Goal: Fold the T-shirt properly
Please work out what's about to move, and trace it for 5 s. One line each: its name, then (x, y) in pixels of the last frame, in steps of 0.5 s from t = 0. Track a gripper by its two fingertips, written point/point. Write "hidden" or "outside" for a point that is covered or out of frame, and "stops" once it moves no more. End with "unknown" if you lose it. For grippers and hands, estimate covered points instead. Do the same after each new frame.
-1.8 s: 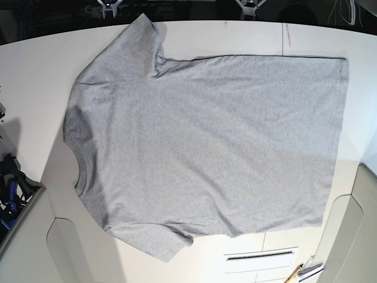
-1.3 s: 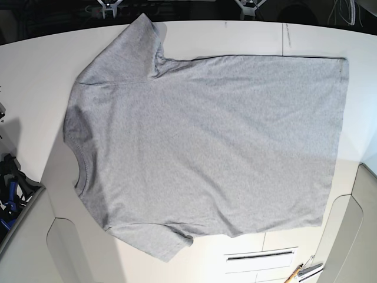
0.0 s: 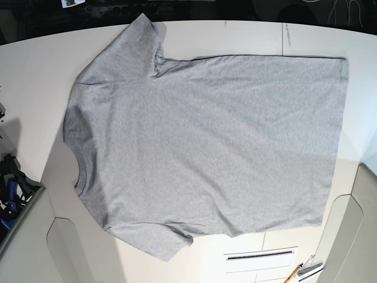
grey T-shirt: (201, 144) (201, 144) (201, 144) (201, 144) (201, 144) (201, 144) (201, 144) (201, 144) (202, 144) (202, 144) (201, 133)
robot's left gripper: outside outside (300, 28)/(289, 19) (298, 29)/(287, 20) (298, 31)/(287, 22) (319, 56)/(304, 47) (355, 74)/(343, 75) (347, 66)/(337, 70) (339, 69)/(337, 69) (338, 73)/(337, 74) (338, 67)/(337, 68)
robot's right gripper: outside (70, 54)/(70, 54) (56, 74)/(47, 67) (59, 89)/(49, 82) (85, 88)/(75, 82) (84, 83)/(83, 82) (84, 83)/(83, 82) (84, 83)/(83, 82) (88, 83)/(87, 82) (89, 80)/(88, 80) (87, 60)/(85, 59)

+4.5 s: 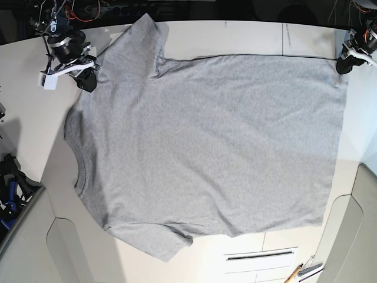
grey T-shirt: (202, 144) (201, 133) (200, 117) (199, 118) (196, 133) (195, 139) (194, 139) (194, 139) (195, 140) (195, 142) (196, 144)
robot's left gripper: (338, 73)/(337, 74) (338, 67)/(337, 68) (350, 47)/(349, 47) (356, 73)/(355, 73) (364, 101)/(363, 101) (341, 105)/(340, 105) (367, 108)/(358, 108) outside/(376, 112) stops
robot's right gripper: (89, 80)/(88, 80) (87, 60)/(85, 59) (83, 36)/(82, 36) (81, 79)/(79, 79) (85, 109)/(83, 109) (84, 120)/(83, 120) (73, 125)/(57, 123) (100, 54)/(86, 53) (142, 41)/(127, 42) (135, 56)/(134, 56) (135, 133)/(135, 133)

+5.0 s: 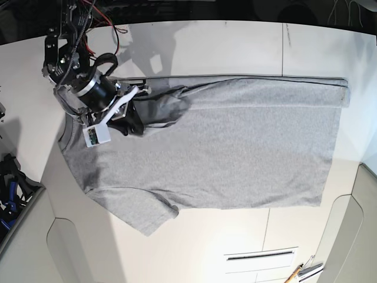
grey T-shirt: (196, 144) (196, 145) (196, 146) (196, 146) (197, 146) (197, 119) (197, 108) stops
robot's left gripper: outside outside (356, 119)/(347, 119) (317, 110)/(316, 110) (315, 103)/(315, 103) (333, 63)/(333, 63) (363, 89)/(361, 88) (370, 97)/(360, 96) (370, 97)/(360, 96) (370, 97)/(360, 96) (374, 130)/(364, 132)
robot's right gripper: (135, 133)/(135, 133) (134, 185)/(124, 188) (108, 161)/(108, 161) (93, 119)/(93, 119) (82, 95)/(82, 95) (69, 62)/(68, 62) (66, 84)/(66, 84) (55, 148)/(44, 149) (69, 172)/(57, 169) (95, 166)/(86, 166) (94, 166)/(93, 166)

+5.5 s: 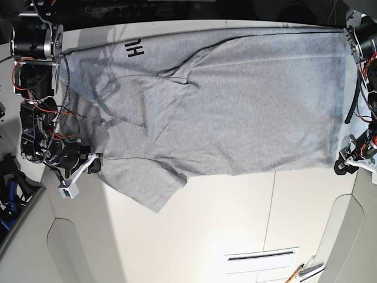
grey T-shirt: (197, 107) (197, 107) (197, 106) (197, 98) (198, 90) (199, 83) (199, 83) (199, 83) (199, 83) (201, 81) (201, 80)
robot's left gripper: (344, 169)/(334, 175) (326, 168)/(315, 173) (320, 176)/(319, 176) (344, 166)/(343, 166) (347, 121)/(346, 121) (345, 109)/(339, 110) (347, 115)/(339, 116) (347, 115)/(339, 116) (347, 115)/(339, 116) (347, 115)/(339, 116) (369, 121)/(362, 123)
robot's right gripper: (94, 165)/(93, 166) (94, 165)/(93, 165) (93, 168)/(92, 168) (90, 156)/(89, 157) (69, 124)/(68, 125) (72, 129)/(61, 131) (93, 168)/(82, 170) (129, 160)/(120, 161) (138, 166)/(137, 166) (171, 88)/(171, 88) (176, 98)/(160, 106)

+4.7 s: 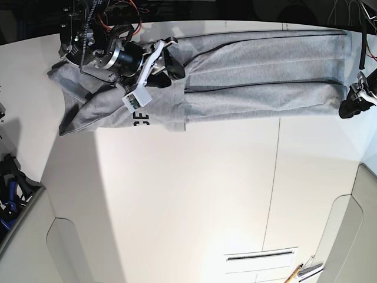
grey T-shirt: (201, 80) (201, 80) (201, 80) (199, 80) (195, 81) (190, 81) (178, 82) (165, 83) (155, 83) stops
robot's left gripper: (347, 115)/(339, 116) (375, 103)/(365, 106) (351, 79)/(343, 84) (331, 81)/(323, 85) (330, 88)/(329, 88) (305, 102)/(304, 102) (214, 105)/(214, 104) (182, 93)/(177, 86) (211, 101)/(203, 94) (241, 79)/(230, 69) (223, 71)/(212, 59)
robot's right gripper: (177, 80)/(165, 87) (163, 104)/(146, 112) (138, 111)/(121, 117) (140, 111)/(123, 117) (139, 111)/(122, 117) (79, 112)/(63, 114) (63, 105)/(47, 105) (65, 106)/(49, 106) stops

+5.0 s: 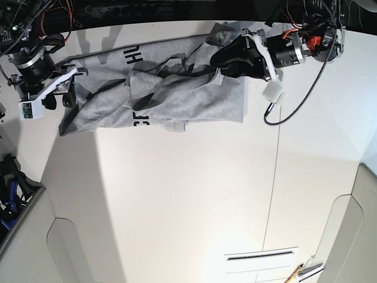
robot's left gripper: (223, 71)/(212, 59) (218, 74)/(213, 69) (195, 75)/(195, 74) (164, 82)/(163, 81) (160, 95)/(159, 94) (152, 80)/(143, 70) (180, 91)/(179, 90) (151, 62)/(151, 62) (142, 77)/(140, 74) (145, 78)/(138, 68) (147, 77)/(140, 68)
robot's right gripper: (66, 107)/(50, 107) (67, 107)/(51, 107) (67, 107)/(51, 108) (67, 107)/(51, 108) (69, 108)/(53, 109) (69, 109)/(53, 109) (69, 108)/(53, 109) (69, 109)/(53, 109) (60, 108)/(43, 108) (63, 94)/(47, 91) (68, 104)/(56, 100)

